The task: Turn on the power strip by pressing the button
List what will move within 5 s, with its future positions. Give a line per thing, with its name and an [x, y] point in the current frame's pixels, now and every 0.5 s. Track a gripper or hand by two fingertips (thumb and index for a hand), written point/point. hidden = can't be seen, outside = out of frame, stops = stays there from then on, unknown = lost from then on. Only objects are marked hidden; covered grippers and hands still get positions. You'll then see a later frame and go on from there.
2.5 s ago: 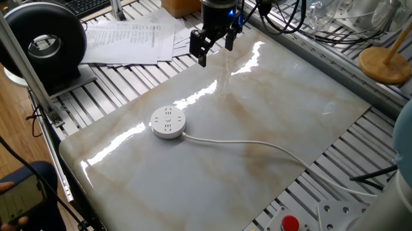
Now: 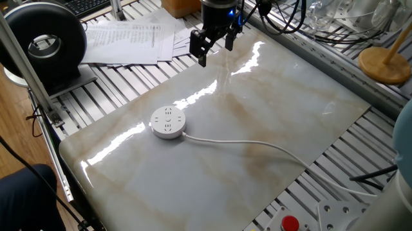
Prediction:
round white power strip: [168, 122] [168, 122] [168, 122] [168, 122] [168, 122] [168, 122] [176, 119] [186, 115] [192, 113] [195, 111] [204, 100]
human hand on the left: outside outside outside [95, 148]/[94, 139] [95, 148]/[94, 139] [95, 148]/[94, 139] [95, 147]/[94, 139] [96, 147]/[95, 139] [104, 147]/[103, 139] [144, 147]/[144, 140] [161, 149]/[162, 141]
human hand on the right: outside outside outside outside outside outside outside outside [182, 130]/[203, 126] [181, 125]/[195, 126] [177, 132]/[194, 124]
gripper: [202, 65]/[226, 51] [202, 65]/[226, 51] [202, 65]/[226, 51] [210, 62]/[210, 62] [202, 62]/[202, 62] [186, 64]/[187, 64] [173, 74]/[173, 74] [166, 81]/[166, 80] [171, 83]/[171, 83] [186, 89]/[186, 88] [195, 88]/[195, 88]

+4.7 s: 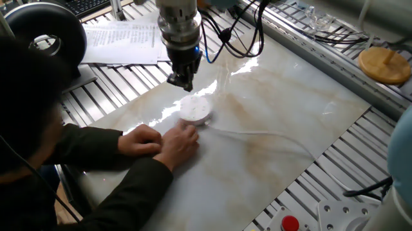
round white power strip: [196, 110] [204, 100] [207, 98] [212, 96] [205, 98] [195, 101] [197, 97] [199, 93] stops
human hand on the left: [160, 148]/[160, 140] [161, 144]/[161, 136] [161, 136]/[159, 130] [161, 136]/[161, 131] [162, 139]/[164, 135] stops
human hand on the right: [181, 123]/[192, 126] [176, 129]/[191, 122] [180, 120]/[193, 114] [193, 112]/[212, 106] [200, 112]/[218, 107] [197, 113]/[210, 110] [199, 110]/[211, 106] [202, 107]/[213, 103] stops
gripper: [188, 90]/[188, 90] [198, 84]/[198, 84] [200, 82]/[200, 82] [205, 83]/[205, 83] [211, 83]/[211, 83] [209, 88]/[209, 87] [202, 88]/[202, 88] [198, 85]/[198, 85] [200, 87]/[200, 87] [200, 89]/[200, 89] [200, 79]/[200, 79]

